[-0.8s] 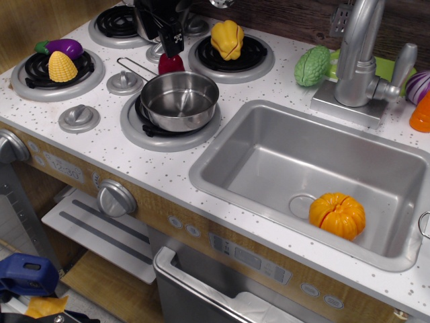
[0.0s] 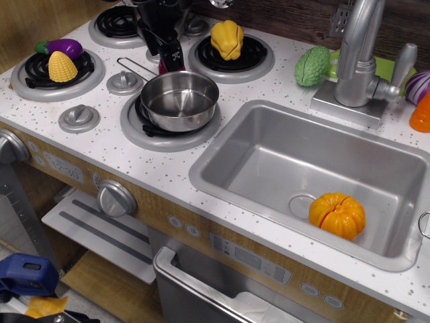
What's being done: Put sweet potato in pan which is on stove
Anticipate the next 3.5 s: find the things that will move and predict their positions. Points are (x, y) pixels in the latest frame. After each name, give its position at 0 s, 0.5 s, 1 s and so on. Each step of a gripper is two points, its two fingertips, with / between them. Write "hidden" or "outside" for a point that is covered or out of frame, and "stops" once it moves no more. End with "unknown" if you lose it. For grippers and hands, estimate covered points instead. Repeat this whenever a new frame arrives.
dark red toy sweet potato: (171, 66) (172, 66) (173, 66) (170, 65) (172, 49) (173, 49) (172, 65) (172, 77)
black robot gripper: (176, 74)/(154, 55) (179, 77)/(158, 59) (181, 77)/(161, 60) (179, 76)/(158, 60) (184, 60)/(162, 41) (187, 61)/(163, 42) (188, 76)/(161, 58) (189, 88)/(160, 71)

